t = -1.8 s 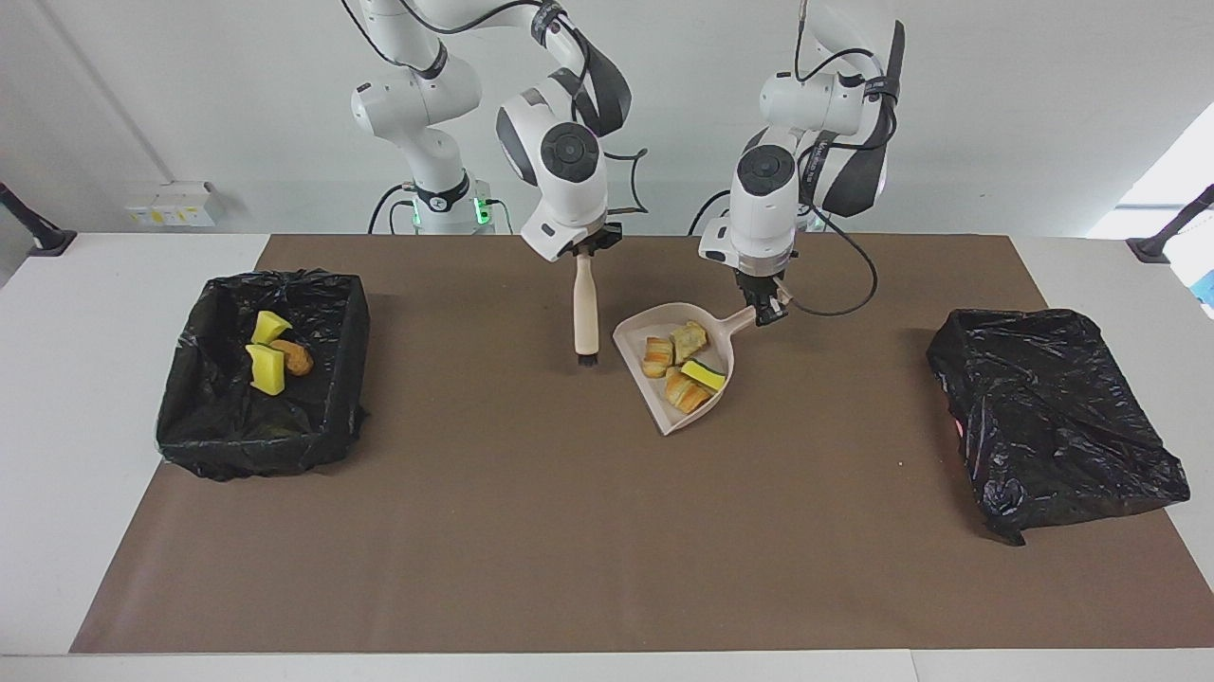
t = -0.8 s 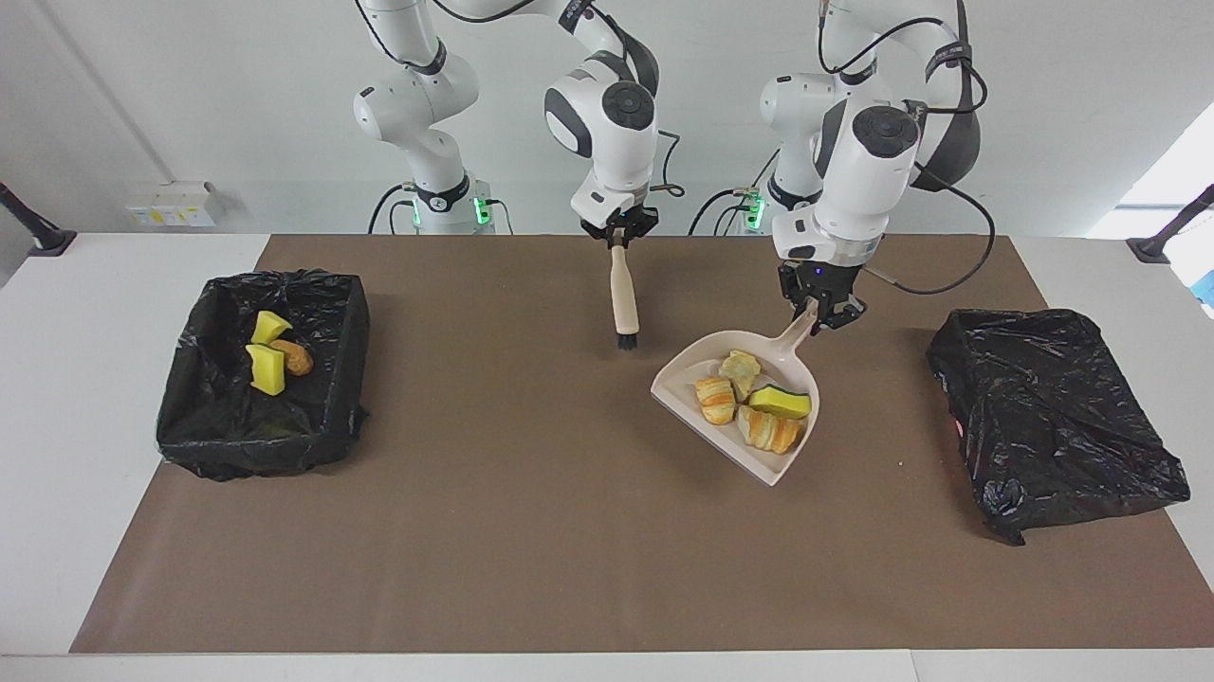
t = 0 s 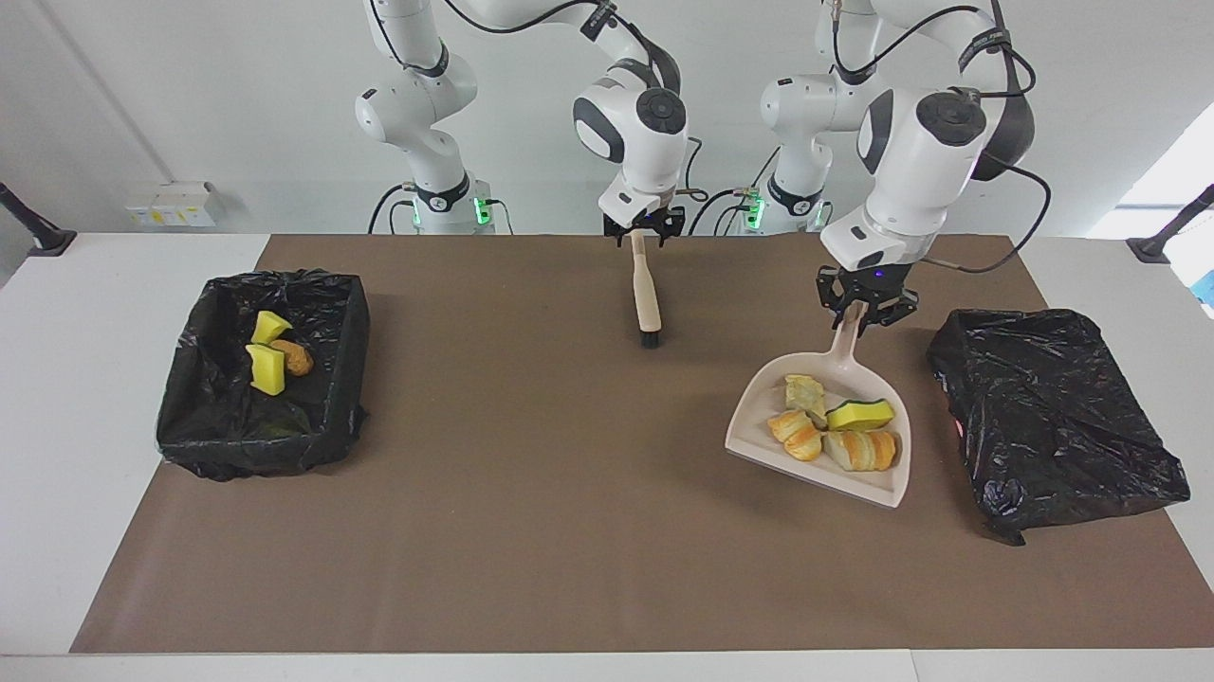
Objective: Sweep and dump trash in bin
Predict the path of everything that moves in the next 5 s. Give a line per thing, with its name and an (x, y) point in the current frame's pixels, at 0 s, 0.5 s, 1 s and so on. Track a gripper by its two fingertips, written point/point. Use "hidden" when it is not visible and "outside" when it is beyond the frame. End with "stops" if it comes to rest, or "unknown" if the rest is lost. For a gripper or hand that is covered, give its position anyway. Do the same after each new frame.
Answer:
beige dustpan: (821, 419) (872, 413) (997, 348) (1101, 338) (1128, 337) (1147, 340) (1159, 339) (1146, 348) (1088, 361) (882, 381) (722, 415)
yellow-green sponge: (861, 415) (910, 408) (1034, 352) (1144, 343) (1169, 348) (1100, 378) (1076, 398) stops
small striped bread piece: (795, 434) (843, 424) (959, 342) (1056, 334) (1081, 333) (1011, 348) (1001, 352) stops
pale bread chunk: (804, 398) (854, 390) (990, 322) (1095, 313) (1123, 313) (1048, 337) (1047, 354) stops
large striped bread piece: (859, 449) (908, 441) (1011, 377) (1114, 368) (1136, 369) (1051, 400) (1038, 405) stops
robot's left gripper: (845, 325)/(865, 331) (970, 297)/(990, 307) (1102, 260)/(1121, 273) (1186, 255)/(1208, 267) outside outside outside outside (1089, 255)/(1116, 263) (882, 273)/(904, 279) (725, 317)/(745, 322)
robot's right gripper: (620, 243)/(658, 243) (569, 234)/(622, 230) (490, 252)/(549, 241) (407, 268)/(470, 256) (315, 282)/(383, 279) (240, 264)/(309, 267) (241, 236)/(309, 240) (233, 234)/(299, 240) (247, 236)/(314, 240) stops

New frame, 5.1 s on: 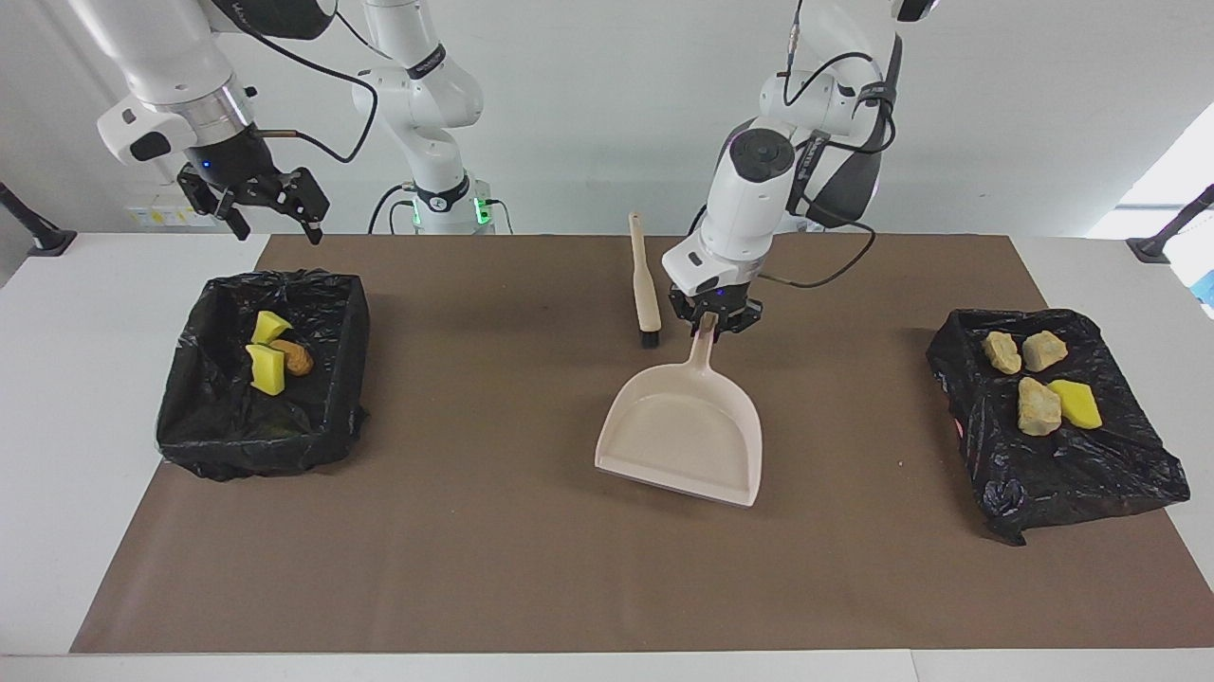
beige dustpan: (681, 426) (650, 439) (634, 443) stops
robot's left gripper: (696, 332)/(714, 336) (663, 348)/(681, 353) (635, 357)/(652, 360) (630, 360)/(655, 363) (672, 352)/(725, 353) (801, 309)/(861, 311) (871, 268)/(933, 271) (930, 223)/(994, 224) (933, 224)/(996, 225) (931, 220)/(994, 222) (928, 231)/(992, 236)

